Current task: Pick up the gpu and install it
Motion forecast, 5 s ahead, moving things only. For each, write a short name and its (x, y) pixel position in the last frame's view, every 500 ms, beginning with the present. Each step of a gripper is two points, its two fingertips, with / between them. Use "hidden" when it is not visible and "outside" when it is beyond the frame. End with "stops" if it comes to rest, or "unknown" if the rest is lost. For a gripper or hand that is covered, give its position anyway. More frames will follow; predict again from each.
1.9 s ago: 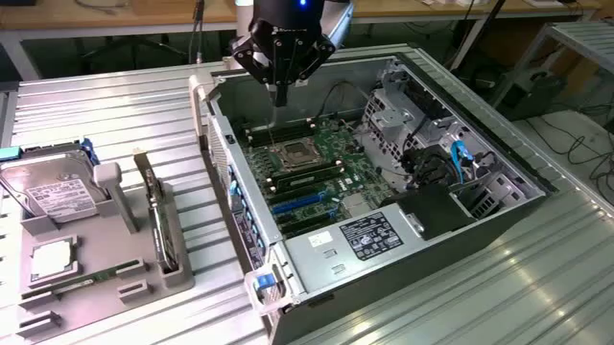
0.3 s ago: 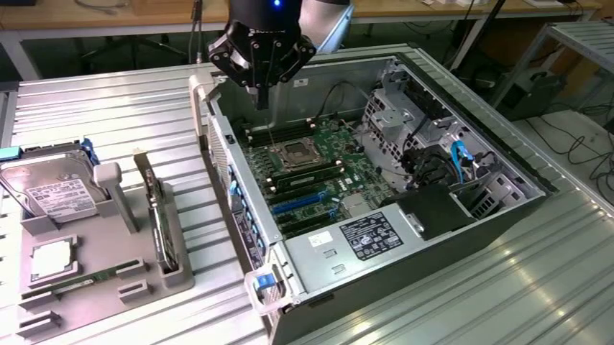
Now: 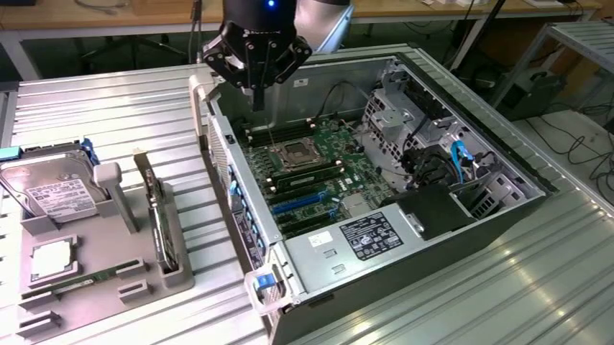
gripper: (258, 106)/(257, 106) (249, 108)/(248, 108) (242, 110)/(241, 110) (231, 112)/(231, 112) (223, 115)/(223, 115) (215, 117)/(214, 117) (200, 120)/(199, 121) (183, 124)/(182, 124) (173, 126)/(172, 126) (162, 128)/(161, 128) (149, 131)/(149, 131)

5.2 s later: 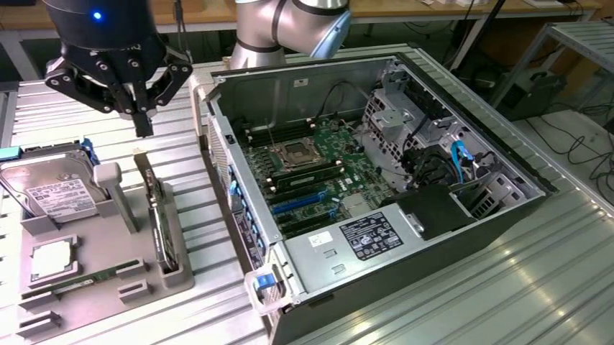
gripper: (145, 132)/(145, 132) (128, 135)/(127, 135) (116, 138)/(116, 138) (105, 140)/(105, 140) (105, 140)/(105, 140) (105, 140)/(105, 140) (106, 140)/(104, 140) (117, 138)/(92, 142) (128, 134)/(79, 143) (130, 138)/(81, 147) (133, 147)/(84, 157)

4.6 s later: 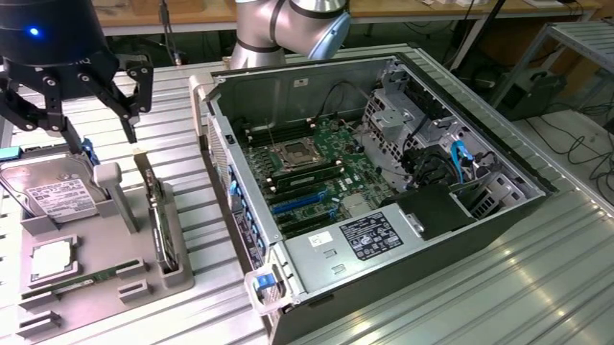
gripper: (131, 140)/(82, 149) (133, 149)/(85, 159) (137, 155)/(90, 165) (141, 161)/(95, 171) (143, 164)/(98, 174) (145, 169)/(101, 179) (147, 172)/(103, 182) (150, 183)/(108, 194) (156, 192)/(114, 203) (158, 198)/(117, 209) (161, 202)/(121, 213)

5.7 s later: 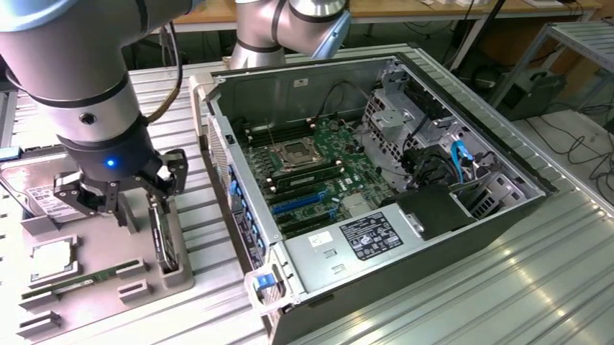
graphics card: (161, 226) (161, 226) (161, 226) (161, 226) (161, 226) (161, 226) (162, 226) (160, 223) (157, 218) (154, 213) (150, 207)
gripper: (166, 210)/(127, 221) (170, 217)/(132, 228) (175, 221)/(138, 232) (178, 225)/(142, 236) (172, 229)/(151, 235) (172, 229)/(152, 235) (169, 230)/(157, 234) (169, 230)/(157, 234) (168, 226)/(155, 230) (164, 215)/(150, 219) (160, 205)/(146, 209)

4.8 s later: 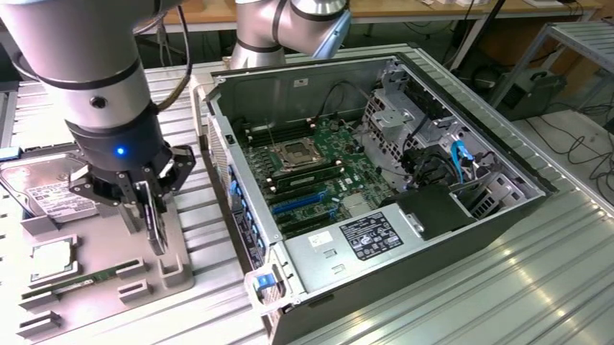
graphics card: (152, 210) (148, 203) (145, 197) (142, 190) (138, 180) (132, 164) (138, 154) (151, 147) (165, 139) (179, 132) (199, 125)
gripper: (162, 209)/(148, 213) (159, 202)/(145, 205) (157, 195)/(142, 199) (154, 188)/(139, 192) (150, 178)/(134, 182) (145, 165)/(128, 169) (138, 145)/(119, 149) (135, 137)/(115, 141) (142, 136)/(122, 140) (161, 132)/(143, 136) (203, 125)/(186, 128)

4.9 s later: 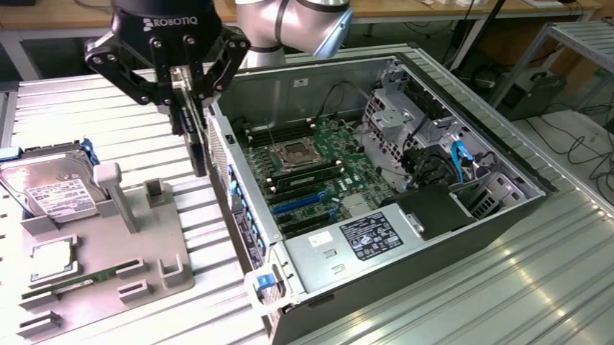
graphics card: (190, 127) (232, 121) (260, 118) (278, 115) (294, 112) (317, 108) (350, 103) (366, 100) (378, 98) stops
gripper: (195, 126)/(178, 130) (235, 119)/(219, 122) (264, 114)/(249, 117) (275, 112)/(261, 115) (292, 109)/(279, 112) (312, 106)/(299, 108) (346, 99)/(335, 102) (366, 96)/(356, 98) (374, 94)/(364, 97) stops

